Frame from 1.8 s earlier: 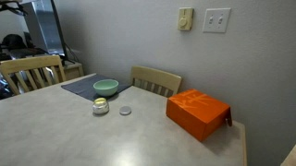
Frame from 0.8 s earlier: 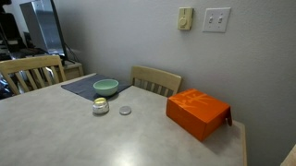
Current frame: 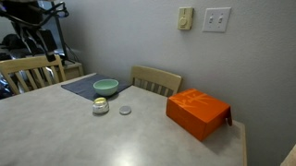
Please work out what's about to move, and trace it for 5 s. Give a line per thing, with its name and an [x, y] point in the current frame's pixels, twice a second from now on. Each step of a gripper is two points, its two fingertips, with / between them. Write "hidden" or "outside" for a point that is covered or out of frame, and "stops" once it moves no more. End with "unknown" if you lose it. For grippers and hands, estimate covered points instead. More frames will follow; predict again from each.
gripper: [53, 60]/[36, 52] [67, 48]/[53, 42] [86, 52]/[78, 43] [95, 58]/[89, 48] [95, 62]/[89, 56] [103, 72]/[96, 66] [116, 91]/[106, 85] [122, 97]/[112, 90] [126, 102]/[116, 95] [126, 103]/[116, 96] [127, 105]/[117, 99]

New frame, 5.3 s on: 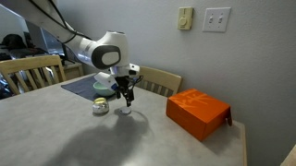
gripper: [129, 106]/[119, 99] [129, 109]/[121, 101] [129, 112]/[122, 103] [127, 117]/[122, 109] [127, 116]/[123, 108] [128, 116]/[124, 108] [131, 114]/[126, 106] [130, 114]/[126, 106] [129, 115]/[125, 106] [127, 116]/[124, 106] [126, 116]/[124, 109]

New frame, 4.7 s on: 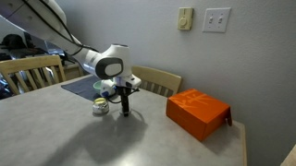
round silver lid: [125, 111] [122, 110] [117, 107] [107, 98] [96, 88] [97, 97] [98, 98] stops
gripper: [126, 116]/[124, 107] [124, 117]/[123, 110] [120, 111]/[119, 106] [113, 97]/[112, 94] [99, 90]/[96, 87] [100, 98]/[96, 96] [100, 101]/[94, 99] stops

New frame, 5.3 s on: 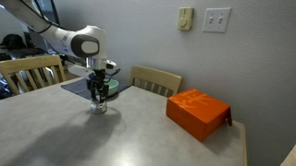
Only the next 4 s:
gripper: [102, 102]/[94, 99] [102, 102]/[95, 98] [102, 100]/[95, 97] [102, 99]/[94, 97] [100, 101]/[92, 99] [100, 101]/[93, 99] [107, 102]/[97, 98] [100, 96]/[88, 93] [90, 91]/[77, 88]

